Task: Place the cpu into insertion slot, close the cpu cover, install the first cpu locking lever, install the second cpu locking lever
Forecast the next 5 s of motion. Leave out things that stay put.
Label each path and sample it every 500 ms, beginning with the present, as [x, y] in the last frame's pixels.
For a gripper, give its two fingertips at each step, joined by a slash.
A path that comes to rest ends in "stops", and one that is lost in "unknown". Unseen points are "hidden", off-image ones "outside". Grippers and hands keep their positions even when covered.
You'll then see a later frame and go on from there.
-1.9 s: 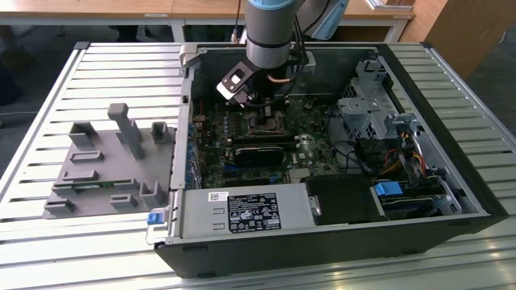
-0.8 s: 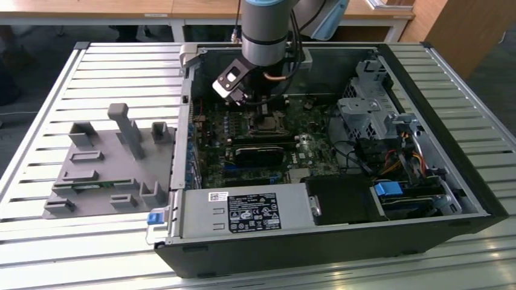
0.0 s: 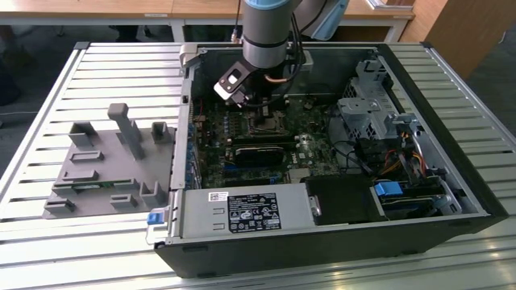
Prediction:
gripper: [259, 125]/[259, 124] [262, 125]/[262, 124] [263, 124]/[263, 123] [263, 121]/[263, 121] [265, 119]/[264, 119] [267, 119]/[267, 119] [268, 119]/[268, 119] [269, 119]/[268, 119] [269, 119]/[269, 118] stops

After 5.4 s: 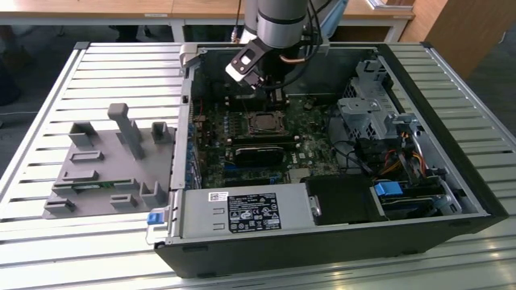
gripper: [269, 113]/[269, 113] [270, 111]/[270, 110] [270, 107]/[270, 107] [271, 101]/[271, 100] stops

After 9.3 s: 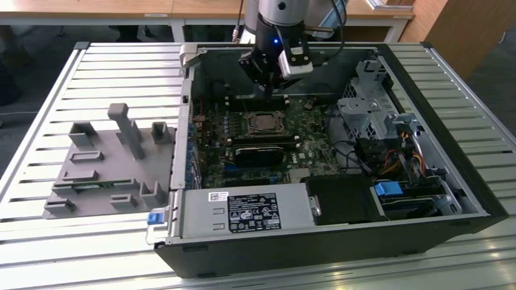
gripper: [267, 102]/[267, 102] [269, 102]/[269, 102] [269, 102]/[269, 102] [269, 103]/[269, 103] [269, 103]/[268, 103] [267, 101]/[267, 101] [261, 102]/[261, 102] [257, 103]/[257, 103] [251, 103]/[251, 103] [246, 103]/[246, 103] [242, 104]/[241, 104]

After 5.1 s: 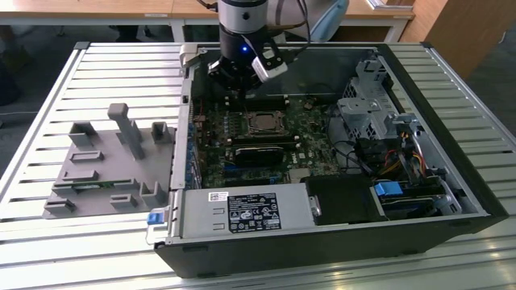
thin metal cpu locking lever: [245, 106] [245, 106] [245, 106] [245, 106] [245, 106] [245, 106] [247, 105] [252, 104] [256, 106] stops
gripper: [241, 104]/[241, 104] [237, 104]/[237, 104] [235, 103]/[235, 103] [235, 101]/[234, 101] [235, 100]/[234, 100] [236, 100]/[236, 100] [242, 99]/[242, 99] [250, 99]/[249, 99] [259, 99]/[259, 99] stops

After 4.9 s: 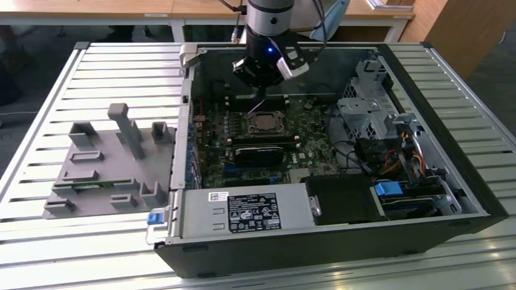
gripper: [260, 99]/[260, 99] [260, 101]/[260, 101] [260, 102]/[260, 102] [261, 102]/[261, 102] [263, 103]/[263, 103] [265, 104]/[265, 104] [266, 104]/[266, 104] [267, 105]/[267, 105] stops

